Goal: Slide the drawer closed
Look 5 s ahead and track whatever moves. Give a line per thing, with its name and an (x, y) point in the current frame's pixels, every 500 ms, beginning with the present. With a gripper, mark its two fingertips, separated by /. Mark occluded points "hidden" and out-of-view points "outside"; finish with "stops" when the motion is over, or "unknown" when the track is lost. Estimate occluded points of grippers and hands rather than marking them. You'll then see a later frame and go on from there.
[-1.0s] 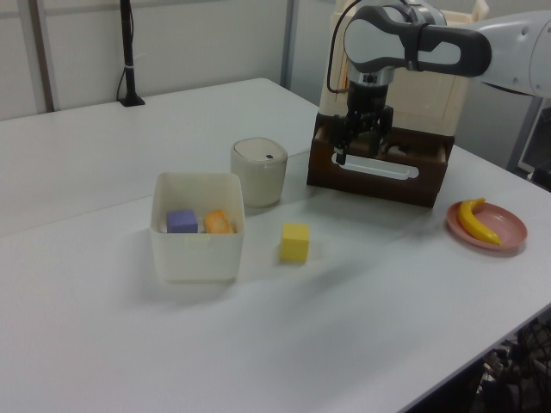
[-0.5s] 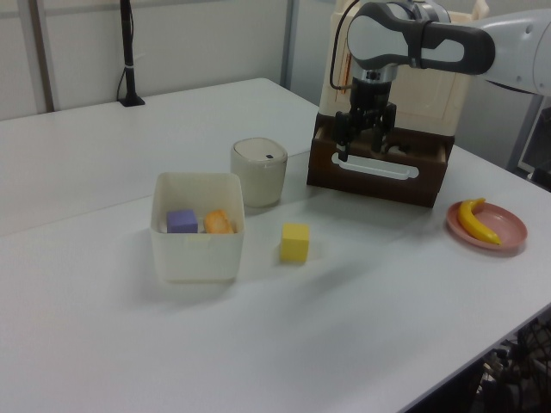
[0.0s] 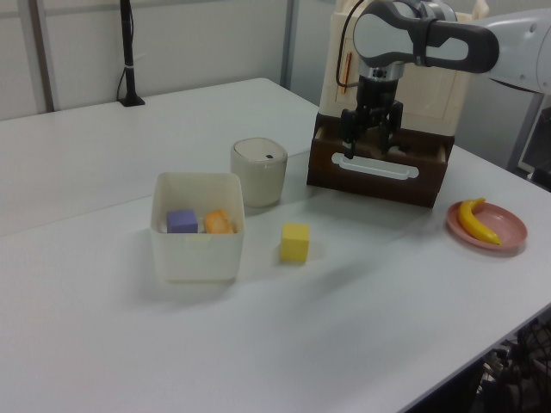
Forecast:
brown wooden drawer with white handle: (379, 157) (379, 157) (379, 157) (379, 157) (379, 157) (380, 154) (381, 147) (382, 142) stops
gripper: (380, 149)/(350, 157) (390, 140)/(359, 147) (392, 138)/(361, 145) (389, 138)/(360, 145) (365, 157)/(361, 157) (361, 173)/(359, 172) (371, 161)/(368, 161) (373, 157)/(370, 156) (371, 154)/(364, 154) (371, 150)/(343, 152) (371, 148)/(339, 153)

